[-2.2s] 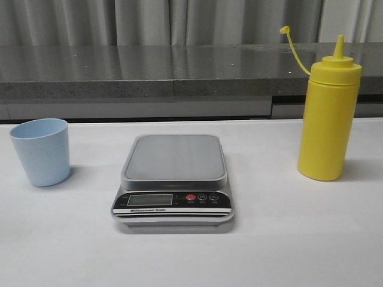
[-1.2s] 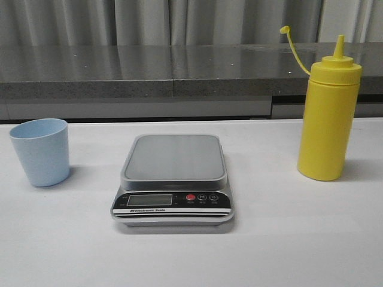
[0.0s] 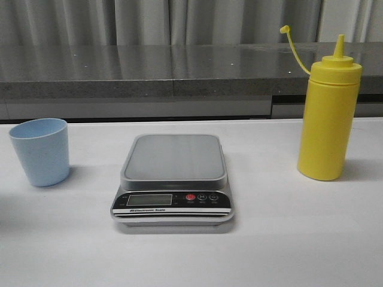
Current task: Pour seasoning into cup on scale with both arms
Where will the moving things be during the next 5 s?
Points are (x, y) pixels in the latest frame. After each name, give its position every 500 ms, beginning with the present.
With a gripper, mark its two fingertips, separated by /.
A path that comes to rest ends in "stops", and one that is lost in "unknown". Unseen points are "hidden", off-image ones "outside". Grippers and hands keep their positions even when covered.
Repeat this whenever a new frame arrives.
light blue cup: (42, 152) (42, 152) (42, 152) (61, 124) (89, 83) (132, 109) (165, 131) stops
robot's left gripper: outside outside/(18, 120) (6, 138)/(28, 137) (15, 135)/(18, 135) (59, 65)/(61, 65) (135, 84)/(137, 85) (134, 100)/(146, 102) (128, 73)/(145, 75) outside outside outside

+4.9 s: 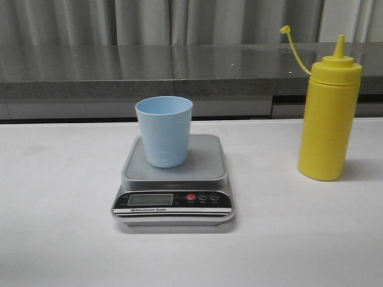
robot's right gripper: outside outside outside outside outside outside (348, 100)/outside (323, 126)/(368, 128) (308, 132)/(350, 134) (306, 141)/(347, 143) (306, 139)/(340, 141)

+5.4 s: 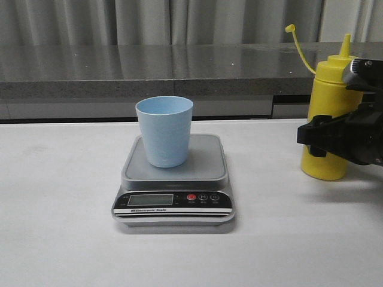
yellow squeeze bottle: (332, 116) (313, 96) (273, 66) (271, 58) (266, 44) (247, 44) (244, 37) (246, 33) (287, 17) (295, 34) (332, 66)
robot's right gripper: (306, 140)/(339, 141) (286, 123)/(318, 119) (258, 98)/(285, 81) (269, 92)/(286, 63) (270, 74)/(274, 38) (254, 57)/(244, 21) (254, 54)/(240, 19) (256, 52)/(247, 15) (281, 35)/(309, 3) (272, 68)/(306, 52) (311, 94)/(347, 88)

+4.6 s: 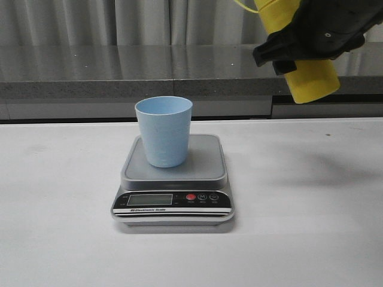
yellow squeeze bottle: (295, 39) (341, 73) (340, 74) (328, 73) (324, 80) (328, 99) (323, 111) (334, 116) stops
robot's right gripper: (277, 71)/(312, 58) (319, 99)/(355, 93) (318, 101)/(355, 95) (322, 95)/(357, 88) (298, 104)/(329, 100) (301, 128)/(331, 127) (299, 136)/(329, 135) (300, 144)/(338, 144) (320, 148)/(363, 151) outside outside

